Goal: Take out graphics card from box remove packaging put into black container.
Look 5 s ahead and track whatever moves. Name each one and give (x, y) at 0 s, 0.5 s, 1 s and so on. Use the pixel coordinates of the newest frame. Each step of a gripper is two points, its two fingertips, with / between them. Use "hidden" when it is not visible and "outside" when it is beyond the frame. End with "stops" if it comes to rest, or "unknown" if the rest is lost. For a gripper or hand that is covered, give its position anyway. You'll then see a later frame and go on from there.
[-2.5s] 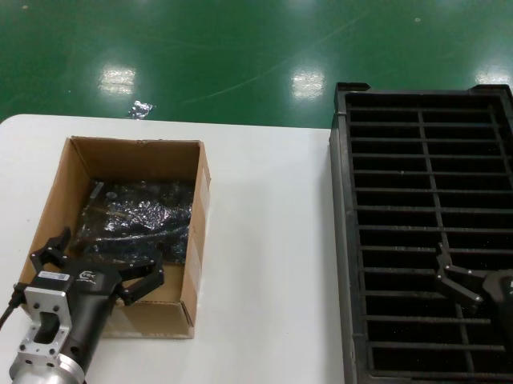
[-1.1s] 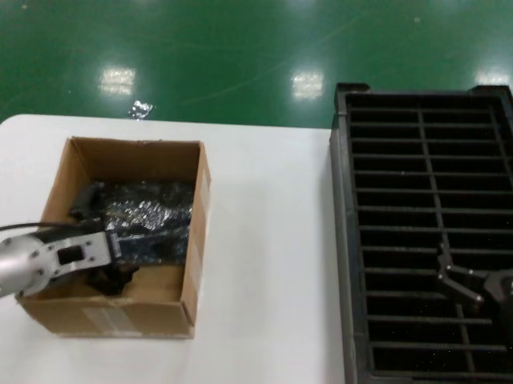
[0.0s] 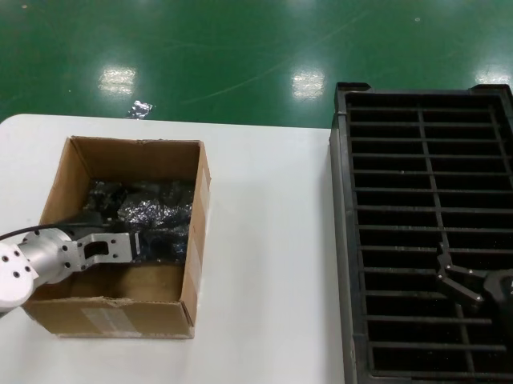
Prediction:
graphics card: (130, 211) (131, 210) (129, 202) (120, 171) (130, 155) (170, 194) (170, 195) (170, 194) (171, 192) stops
translucent antistatic bag: (139, 213) (140, 211) (139, 203) (136, 170) (150, 154) (193, 197) stops
robot's left gripper: (130, 185)/(138, 228) (134, 206)/(136, 224) (124, 197)/(124, 202) (100, 133)/(101, 137) (118, 125)/(118, 130) (165, 171)/(165, 175) stops
robot's right gripper: (447, 243)/outside (447, 243)/outside (447, 243)/outside (447, 243)/outside (447, 243)/outside (447, 243)/outside (396, 227)/(477, 218) (308, 198)/(375, 183) (277, 176)/(327, 159) (252, 208)/(269, 198) (242, 200)/(246, 196)

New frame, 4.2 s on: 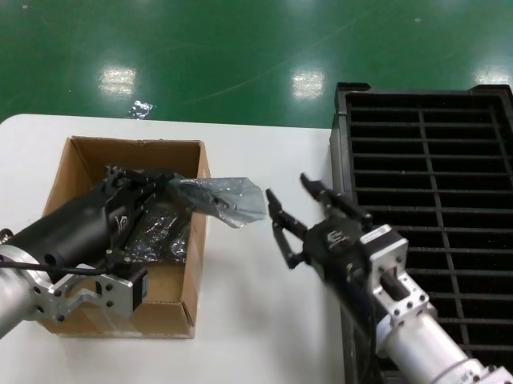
graphics card: (172, 190) (172, 190) (172, 190) (169, 191) (166, 192) (161, 190) (160, 189) (168, 193) (196, 211) (285, 210) (350, 204)
translucent antistatic bag: (194, 195) (193, 196) (191, 196) (186, 197) (179, 198) (172, 196) (170, 191) (170, 191) (174, 188) (177, 172) (177, 168)
robot's right gripper: (273, 193)/(307, 177) (242, 210)/(252, 202) (237, 195)/(240, 192) (215, 216)/(217, 212) (207, 212)/(213, 200) (192, 213)/(206, 190) (189, 202)/(201, 185) (200, 204)/(206, 196) (217, 214)/(223, 204) (316, 231)/(322, 221) (421, 222)/(429, 214)

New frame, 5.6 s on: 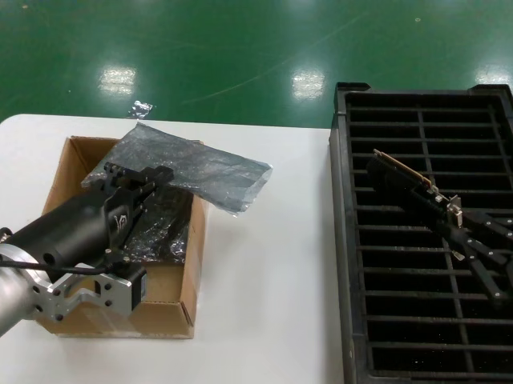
graphics card: (416, 198) (416, 198) (406, 223) (412, 251) (419, 264) (423, 278) (429, 300) (437, 316) (447, 315) (451, 317) (447, 319)
robot's right gripper: (452, 217)/(461, 209) (449, 212)/(458, 205) (426, 210)/(433, 200) (449, 260)/(452, 248) (458, 264)/(461, 252) (488, 302)/(487, 290) (482, 318)/(480, 305) (474, 310)/(472, 297) (490, 306)/(488, 294) (487, 311)/(485, 299) (484, 312)/(482, 300)

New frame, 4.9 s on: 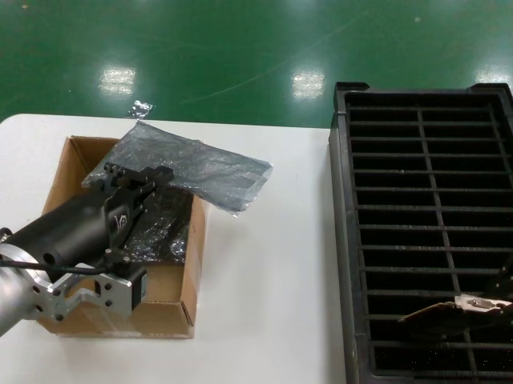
graphics card: (449, 318) (440, 323) (430, 328) (425, 331) (430, 331) stops
translucent antistatic bag: (176, 166) (176, 166) (176, 166) (176, 166) (176, 166) (177, 166) (225, 175) (271, 209) (288, 224) (277, 240) (265, 265)
robot's left gripper: (165, 171)/(165, 175) (165, 171)/(165, 175) (165, 171)/(165, 175) (165, 171)/(165, 175) (165, 171)/(165, 175) (165, 171)/(165, 175) (192, 181)/(193, 186) (242, 227)/(244, 232) (275, 222)/(273, 226) (260, 248)/(258, 252) (264, 221)/(259, 234)
robot's right gripper: (485, 311)/(483, 299) (476, 318)/(473, 306) (455, 324)/(452, 308) (453, 323)/(446, 290) (452, 310)/(458, 245) (473, 272)/(484, 207) outside/(508, 200) stops

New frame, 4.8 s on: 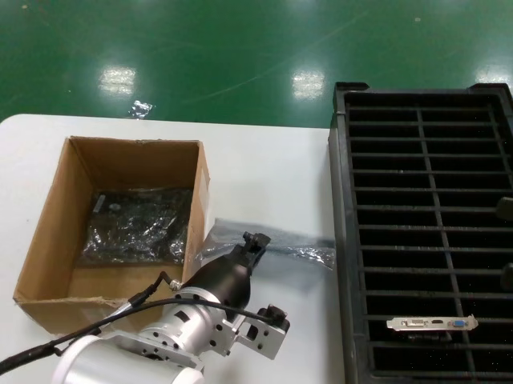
translucent antistatic bag: (266, 250) (262, 286) stops
robot's left gripper: (262, 240)/(260, 247) (226, 163)/(221, 185) (216, 142)/(216, 198) (210, 142)/(236, 218) (179, 149)/(236, 221) (134, 170)/(212, 220) (84, 210)/(170, 230) (69, 227)/(155, 236) stops
robot's right gripper: outside/(508, 200) outside/(508, 200) (471, 249)/(486, 195) (424, 235)/(464, 193) (406, 230)/(464, 198) (411, 231)/(482, 209) (434, 239)/outside (446, 243)/outside stops

